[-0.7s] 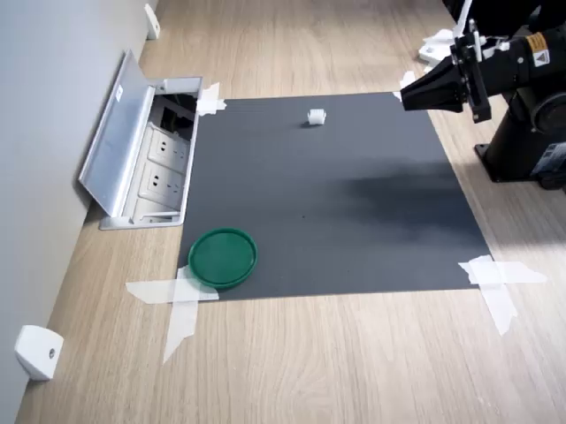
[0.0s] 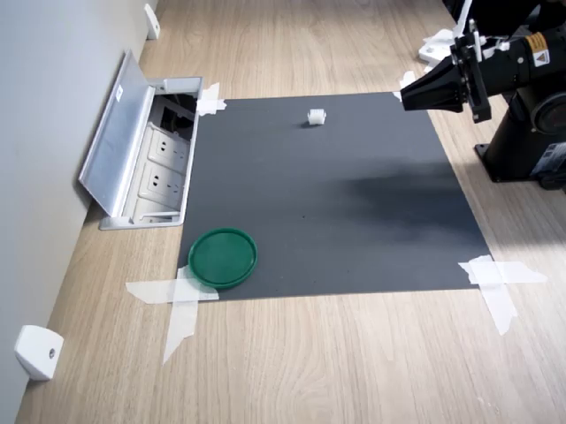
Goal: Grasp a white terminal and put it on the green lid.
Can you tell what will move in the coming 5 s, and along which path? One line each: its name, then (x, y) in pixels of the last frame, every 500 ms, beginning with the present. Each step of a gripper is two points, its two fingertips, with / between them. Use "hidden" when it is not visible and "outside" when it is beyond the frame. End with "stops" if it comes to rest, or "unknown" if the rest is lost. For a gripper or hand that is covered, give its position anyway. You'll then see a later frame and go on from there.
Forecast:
black robot gripper: (402, 95)/(405, 105) (401, 85)/(404, 95) (400, 74)/(404, 85) (399, 64)/(403, 75) (387, 84)/(391, 91) (375, 100)/(384, 110) (361, 99)/(377, 120) (339, 85)/(356, 112) (320, 94)/(335, 119) (312, 110)/(323, 132) (313, 120)/(321, 136)

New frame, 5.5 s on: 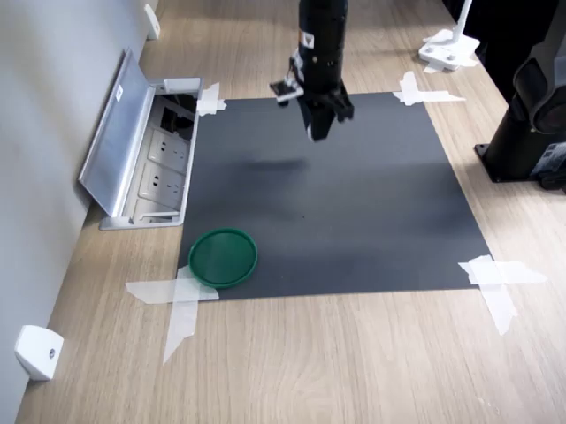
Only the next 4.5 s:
white terminal: (317, 131) (265, 193) (235, 233) (229, 246) stops
black robot gripper: (313, 129)/(319, 140) (261, 190)/(269, 202) (230, 229)/(239, 242) (222, 237)/(234, 253) (211, 215)/(239, 246) (229, 146)/(240, 158) (296, 67)/(302, 77) (364, 39)/(368, 51) (398, 69)/(400, 81) (400, 67)/(402, 79)

